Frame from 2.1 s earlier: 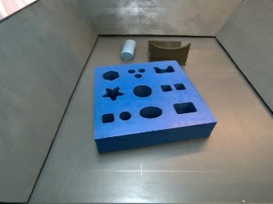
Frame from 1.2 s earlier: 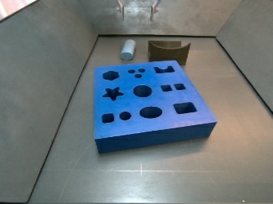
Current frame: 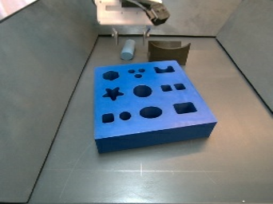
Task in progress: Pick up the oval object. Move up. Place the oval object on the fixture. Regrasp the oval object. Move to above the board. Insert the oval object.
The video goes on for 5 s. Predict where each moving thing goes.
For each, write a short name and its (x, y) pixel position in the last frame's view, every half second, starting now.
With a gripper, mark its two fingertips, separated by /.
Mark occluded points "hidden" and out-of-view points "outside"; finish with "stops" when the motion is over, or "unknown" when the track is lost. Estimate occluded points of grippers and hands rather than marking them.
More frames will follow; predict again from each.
light blue oval peg: (128, 49) (128, 49) (128, 49) (127, 49) (125, 50) (125, 50) (126, 47) (125, 35) (125, 21) (124, 5) (132, 1)
gripper: (143, 45)/(120, 45) (141, 52)/(119, 52) (139, 54)/(117, 54) (133, 54)/(120, 53) (132, 53)/(122, 53) (132, 54)/(122, 54) (133, 50)/(123, 50) (132, 39)/(122, 39) (133, 25)/(122, 25) (132, 8)/(120, 8) (142, 2)/(129, 3)

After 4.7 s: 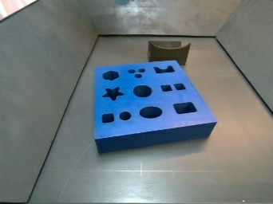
light blue oval peg: (122, 0) (138, 2) (151, 3) (163, 4) (170, 0) (170, 5) (169, 13) (169, 36) (169, 44) stops
gripper: (133, 1)/(120, 0) (147, 3)/(134, 4) (160, 5)/(146, 6) (170, 7)/(156, 9) (176, 3)/(163, 4) (177, 3)/(165, 3) (175, 22)/(163, 22) (174, 43)/(163, 43) (174, 47)/(164, 46) (183, 37)/(158, 37) (188, 17)/(160, 16)

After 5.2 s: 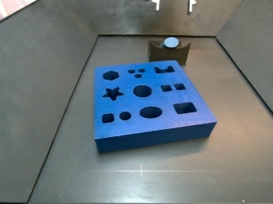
gripper: (189, 13)/(161, 12) (195, 2)/outside (195, 3)/outside (193, 2)/outside outside outside outside (186, 7)/(157, 4) (181, 26)/(155, 25) (180, 41)/(155, 40) (179, 46)/(155, 46)

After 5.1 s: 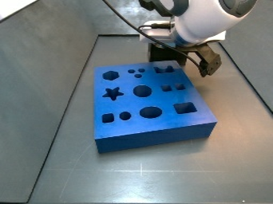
light blue oval peg: (169, 45) (168, 34) (167, 16) (163, 5) (157, 0) hidden hidden (133, 0) (135, 5) (148, 24) (154, 53)
gripper: (179, 46)/(155, 46) (173, 37)/(161, 37) (173, 19)/(160, 18) outside outside outside outside outside outside (163, 17)/(139, 17) (167, 48)/(144, 50)

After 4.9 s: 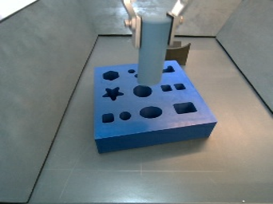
light blue oval peg: (153, 50) (158, 66) (158, 81) (154, 86) (154, 88) (153, 90) (153, 91) (153, 91) (152, 91) (153, 91) (156, 94)
gripper: (165, 46)/(143, 48) (171, 59)/(149, 62) (166, 78)/(146, 80) (165, 80)/(145, 83) (164, 82)/(144, 84) (163, 86)/(143, 88) (163, 86)/(143, 88) (163, 85)/(143, 87) (162, 87)/(142, 89) (162, 86)/(142, 88) (167, 89)/(148, 91)

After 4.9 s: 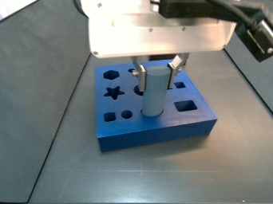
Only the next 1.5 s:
light blue oval peg: (156, 92) (156, 101) (150, 107) (146, 112)
blue board with shaped holes: (150, 104) (152, 103) (147, 106) (145, 108)
gripper: (165, 87)/(146, 89) (164, 96)/(146, 99) (161, 106)/(143, 110) (154, 107)/(136, 110)

